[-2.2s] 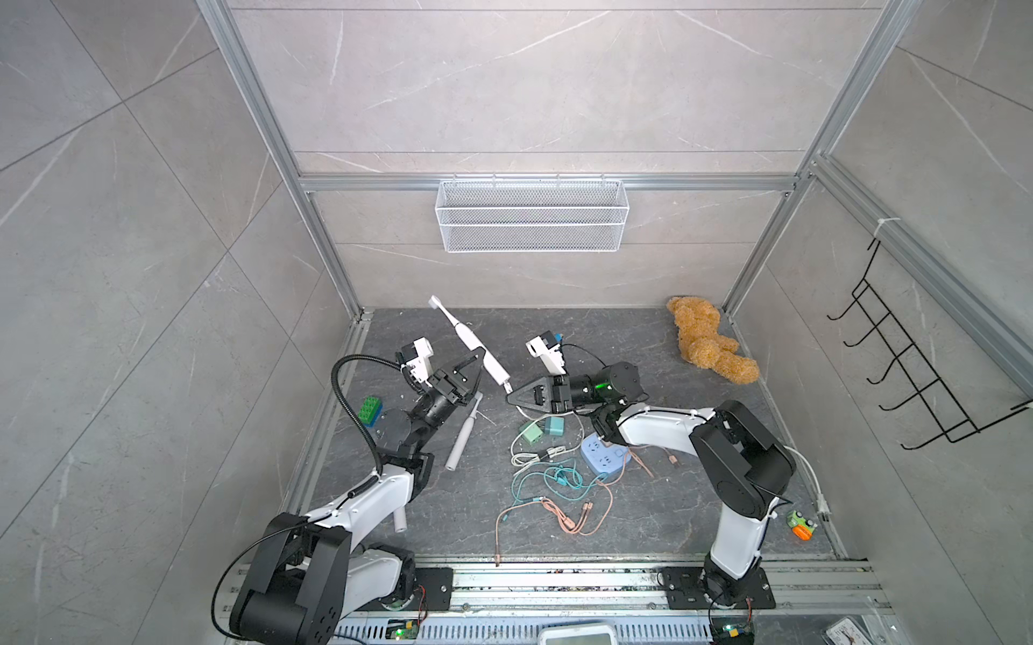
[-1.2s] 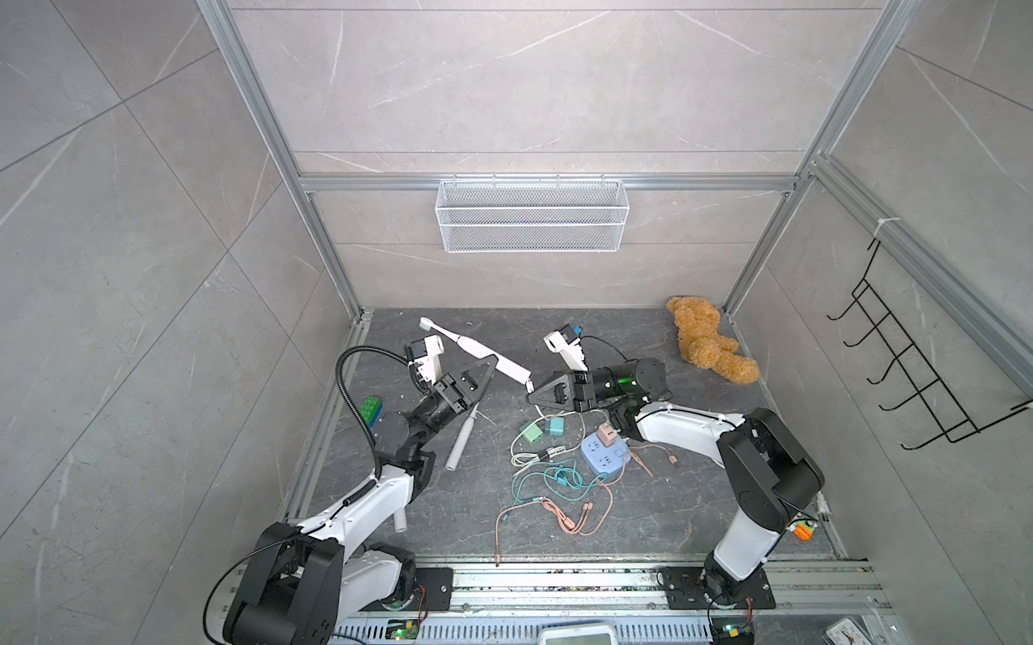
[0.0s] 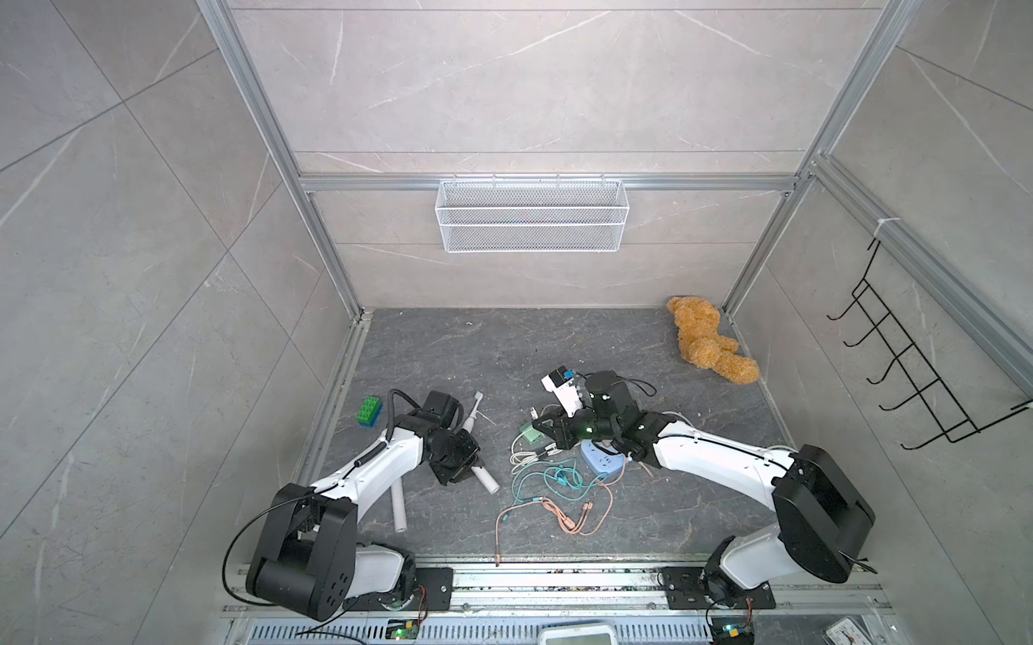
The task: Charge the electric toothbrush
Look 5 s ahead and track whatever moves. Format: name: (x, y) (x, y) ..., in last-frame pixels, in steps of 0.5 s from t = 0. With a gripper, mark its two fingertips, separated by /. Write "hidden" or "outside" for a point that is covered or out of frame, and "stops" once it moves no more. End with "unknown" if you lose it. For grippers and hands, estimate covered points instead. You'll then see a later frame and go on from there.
white electric toothbrush: (462, 456) (473, 469) (478, 466) (479, 464) (483, 461) (483, 454) (472, 433) (463, 418) stops
robot's left gripper: (476, 471)/(482, 464) (477, 483)/(486, 478) (471, 489)/(497, 477) (477, 489)/(495, 480) (490, 485)/(500, 480) (495, 480)/(504, 475) (480, 429)/(487, 423) (480, 437)/(487, 430) stops
robot's right gripper: (533, 424)/(534, 423) (534, 443)/(536, 442) (533, 453)/(535, 451) (535, 457)/(536, 456) (533, 482)/(534, 481) (534, 497)/(535, 495) (524, 496)/(525, 494) (508, 479)/(509, 477) (504, 476)/(505, 475) stops

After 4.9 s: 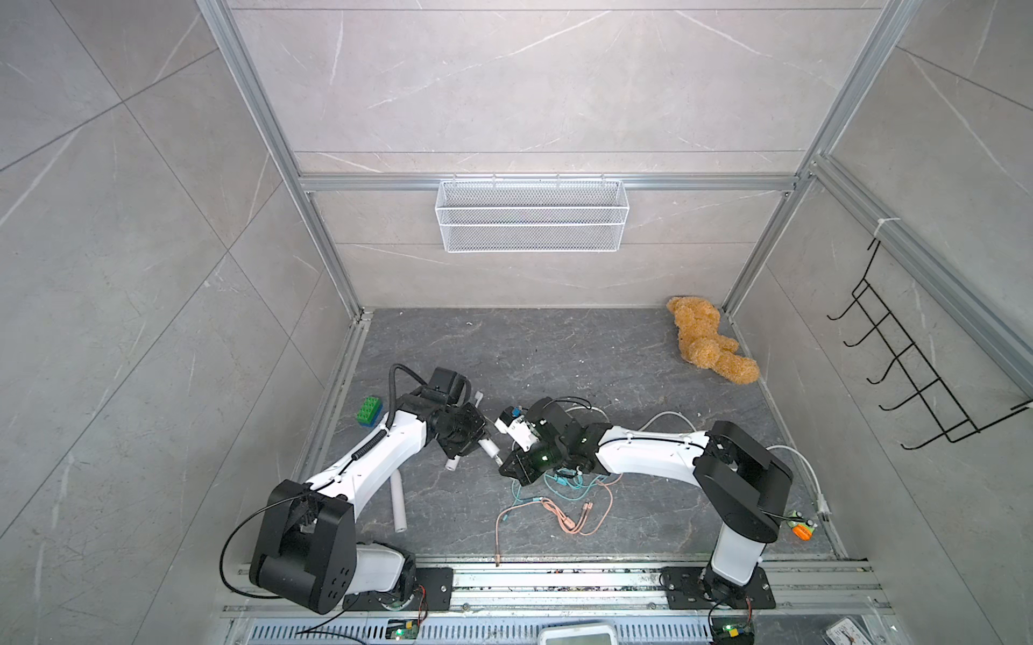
white electric toothbrush: (465, 422) (467, 423) (467, 424) (467, 424) (467, 424) (470, 424) (476, 421) (476, 397) (476, 372) (470, 302) (467, 234)
white charging cable: (546, 443) (546, 443) (546, 443) (546, 443) (546, 443) (546, 443) (546, 443) (543, 442) (541, 441) (540, 422) (538, 398)
robot's left gripper: (482, 442)/(489, 435) (484, 443)/(490, 436) (484, 446)/(490, 439) (484, 446)/(491, 439) (486, 444)/(493, 438) (489, 444)/(496, 438) (496, 442)/(503, 436) (502, 441)/(508, 435) (493, 406)/(499, 399) (497, 319)/(502, 312) (494, 241)/(499, 232)
robot's right gripper: (501, 472)/(502, 471) (502, 472)/(503, 471) (503, 472)/(504, 471) (503, 472)/(504, 471) (503, 472)/(504, 471) (506, 470)/(507, 469) (511, 467)/(512, 466) (516, 463)/(517, 463) (513, 427)/(521, 420) (543, 391)/(567, 376) (551, 394)/(577, 380)

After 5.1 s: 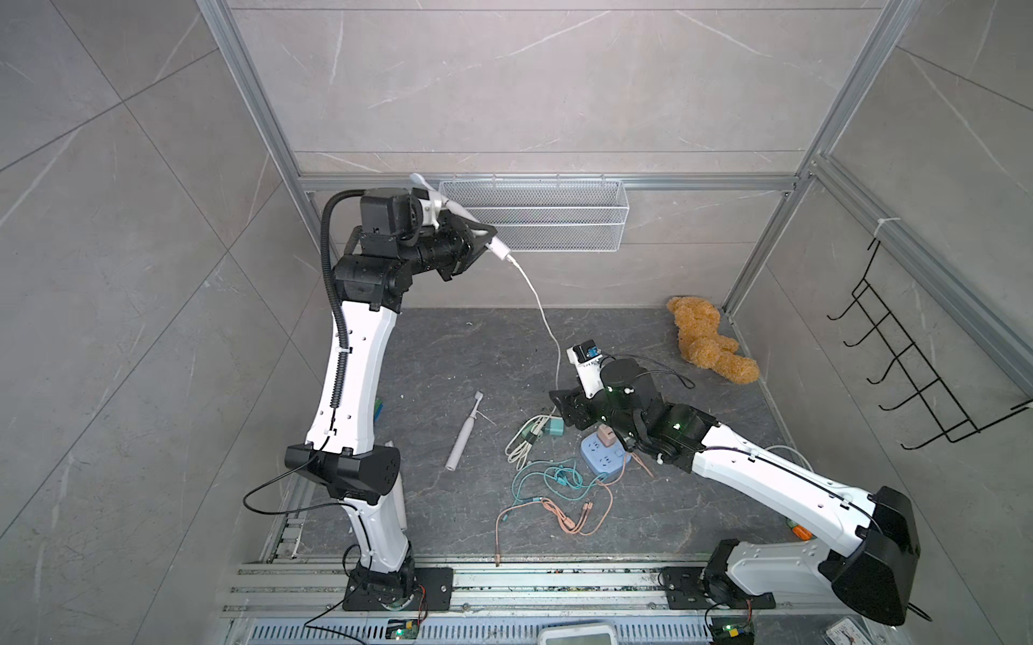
white electric toothbrush: (467, 221) (426, 205) (426, 237) (443, 297) (461, 333) (465, 352) (466, 363) stops
white charging cable: (537, 393) (513, 379) (514, 373) (532, 369) (549, 372) (556, 378) (564, 381) stops
robot's left gripper: (488, 239)/(492, 230) (455, 223)/(459, 214) (450, 253)/(454, 245) (463, 322)/(467, 314) (477, 347)/(483, 340) (480, 367)/(486, 362) (476, 380)/(492, 367) (471, 375)/(499, 353) (448, 390)/(478, 364) (432, 419)/(461, 391) (438, 417)/(466, 389)
robot's right gripper: (551, 394)/(577, 380) (537, 412)/(560, 397) (510, 424)/(533, 411) (529, 384)/(554, 378) (538, 403)/(562, 395) (531, 436)/(552, 420) (551, 453)/(577, 438) (618, 430)/(651, 432) (566, 483)/(586, 468) (580, 455)/(605, 443) (625, 448)/(650, 448)

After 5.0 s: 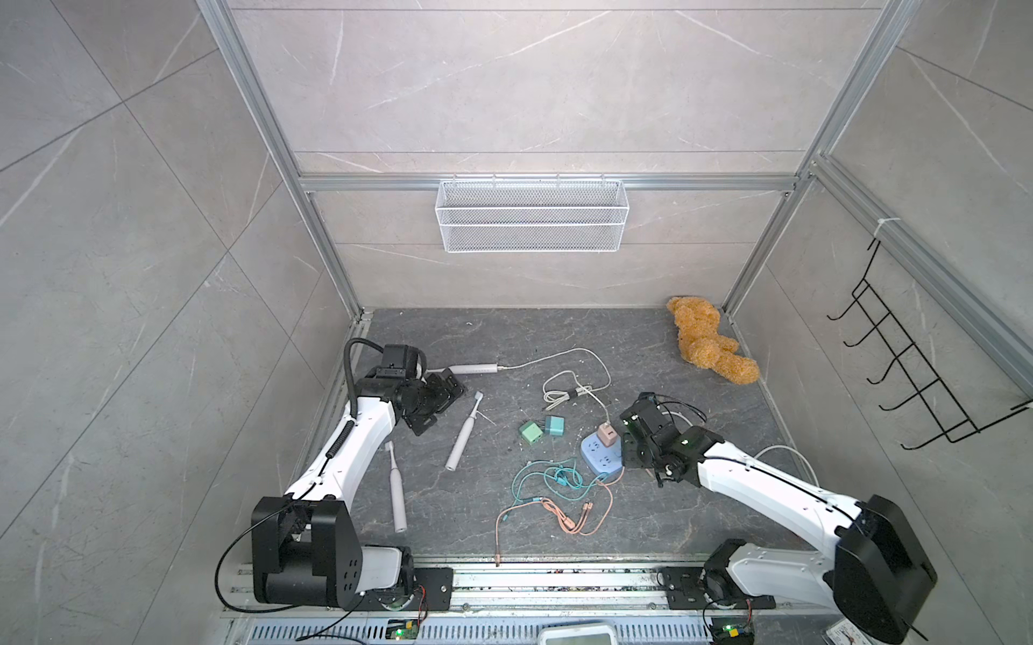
salmon-pink charging cable: (566, 513) (566, 513) (564, 512) (554, 518) (546, 530) (546, 528) (546, 526) stops
robot's left gripper: (437, 417)/(466, 389) (440, 419)/(468, 391) (446, 415)/(472, 388) (435, 413)/(459, 384) (428, 413)/(453, 384) (427, 412)/(452, 383) (419, 423)/(444, 392) (417, 434)/(441, 400) (418, 435)/(441, 401) (418, 442)/(441, 408) (419, 460)/(441, 425)
robot's right gripper: (626, 447)/(652, 447) (629, 453)/(638, 454) (635, 436)/(636, 436) (546, 480)/(547, 479) (505, 519)/(508, 513) (499, 537)/(515, 509) (484, 512)/(507, 497) (481, 518)/(504, 508) (486, 510)/(503, 504) (486, 508)/(496, 504) (484, 509)/(486, 508)

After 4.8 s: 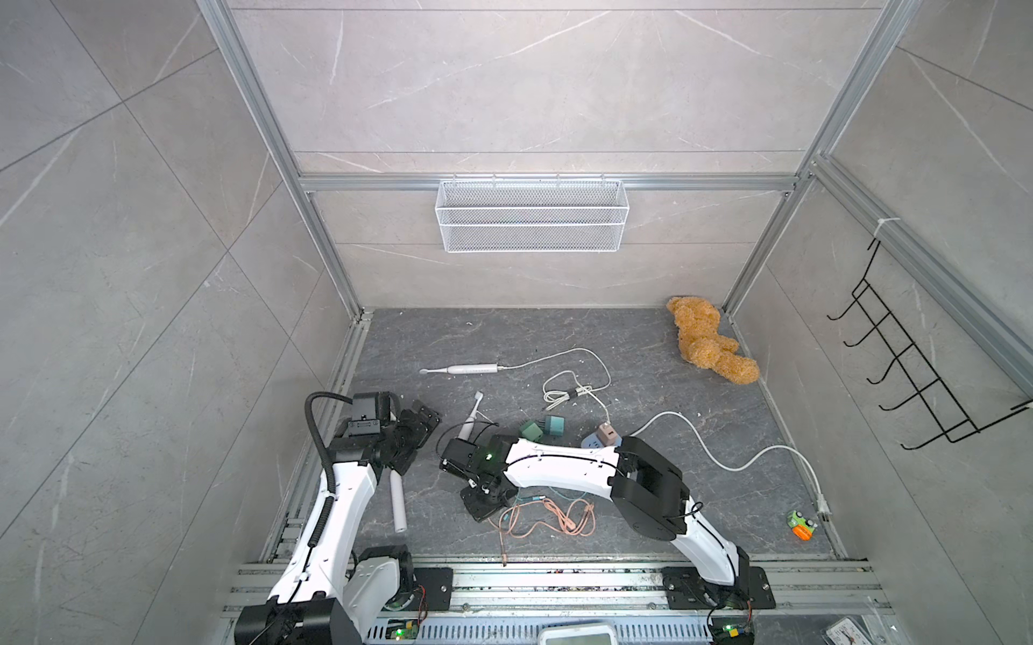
robot's left gripper: (416, 449)/(440, 415) (440, 476)/(459, 446) (462, 483)/(478, 459) (454, 490)/(474, 466) (451, 487)/(471, 464) (450, 487)/(470, 464) (458, 491)/(477, 465) (473, 487)/(486, 465) (482, 482)/(486, 475) stops
robot's right gripper: (484, 509)/(487, 507) (488, 512)/(490, 511) (498, 498)/(498, 498) (490, 493)/(506, 483) (493, 499)/(512, 490) (501, 502)/(502, 501) (498, 510)/(499, 509) (488, 514)/(489, 513) (490, 512)/(491, 512) (498, 510)/(498, 509) (496, 513)/(505, 492)

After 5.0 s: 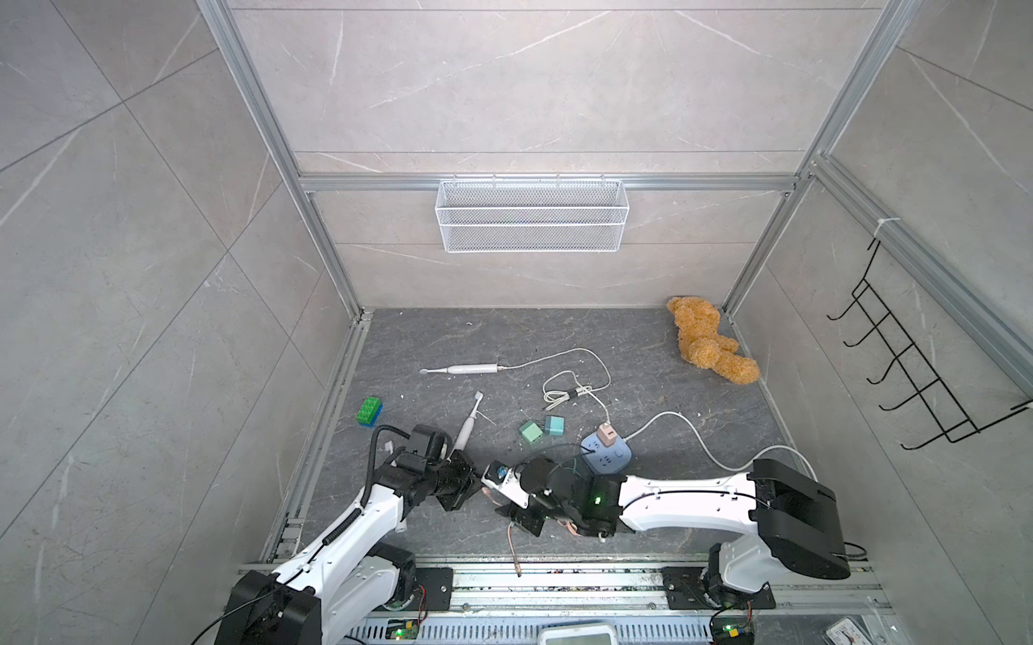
robot's left gripper: (487, 481)/(487, 480) (488, 481)/(489, 479) (488, 480)/(489, 479) (488, 480)/(489, 479) (489, 479)/(489, 478) (485, 483)/(489, 473) (461, 468)/(482, 433) (466, 458)/(494, 427) (498, 435)/(528, 408) (515, 433)/(541, 411) (517, 436)/(537, 421)
robot's right gripper: (497, 511)/(506, 491) (480, 497)/(487, 480) (490, 496)/(495, 485) (490, 494)/(494, 484) (487, 491)/(491, 482) (489, 487)/(490, 484) (538, 455)/(540, 452) (558, 467)/(559, 465) (577, 459)/(579, 457) (584, 463)/(586, 460) (582, 466)/(584, 464)

